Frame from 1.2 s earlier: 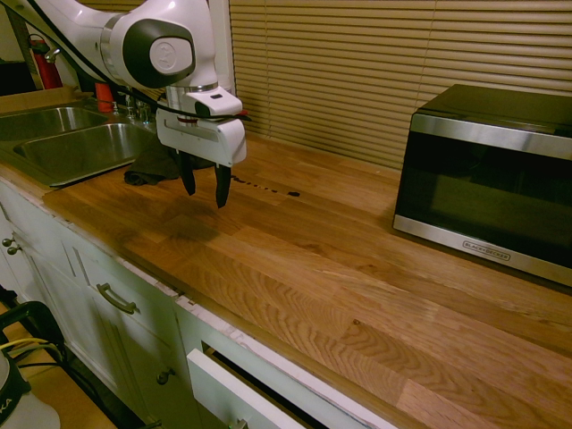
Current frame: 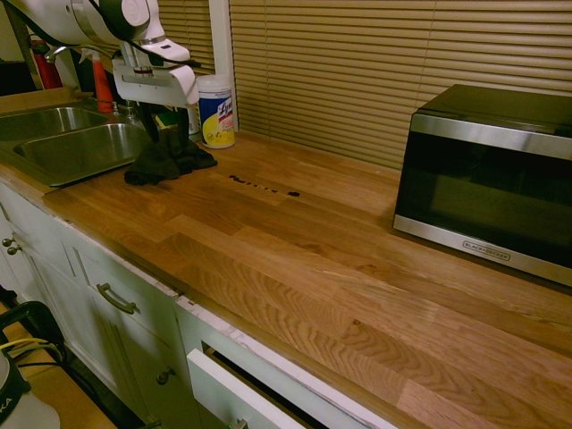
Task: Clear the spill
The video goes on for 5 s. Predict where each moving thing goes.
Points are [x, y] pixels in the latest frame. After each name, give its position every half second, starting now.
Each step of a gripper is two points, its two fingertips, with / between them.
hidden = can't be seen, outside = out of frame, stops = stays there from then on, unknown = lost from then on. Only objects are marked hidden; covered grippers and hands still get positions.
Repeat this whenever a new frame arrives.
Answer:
dark cloth: [168, 159] [168, 159] [168, 159] [168, 159] [169, 159] [172, 159] [179, 160] [201, 163] [223, 167] [253, 176] [280, 187]
robot gripper: [156, 142]/[184, 148] [138, 132]/[164, 136] [139, 134]/[162, 139] [155, 145]/[175, 151] [160, 148]/[176, 153] [172, 149]/[182, 152] [188, 150]/[193, 151] [211, 152]/[216, 154] [234, 155]/[239, 157] [267, 164]/[271, 166] [294, 176]/[299, 178]

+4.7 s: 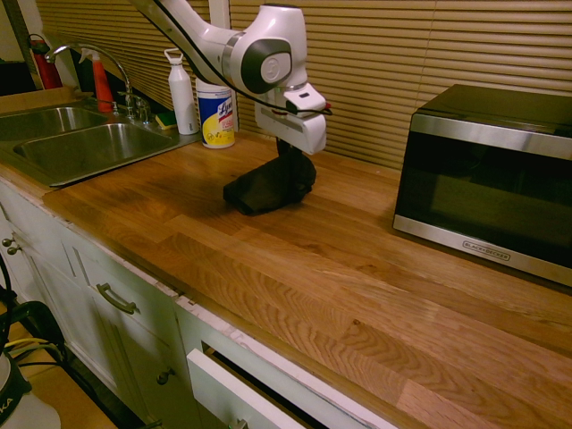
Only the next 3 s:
dark cloth: [272, 183] [288, 190] [250, 181] [209, 172] [173, 163] stops
robot gripper: [287, 173]/[291, 174] [301, 179]/[306, 181] [258, 170]/[263, 171] [211, 159]/[216, 160] [170, 149]/[175, 151] [165, 146]/[172, 148] [161, 139]/[175, 144]

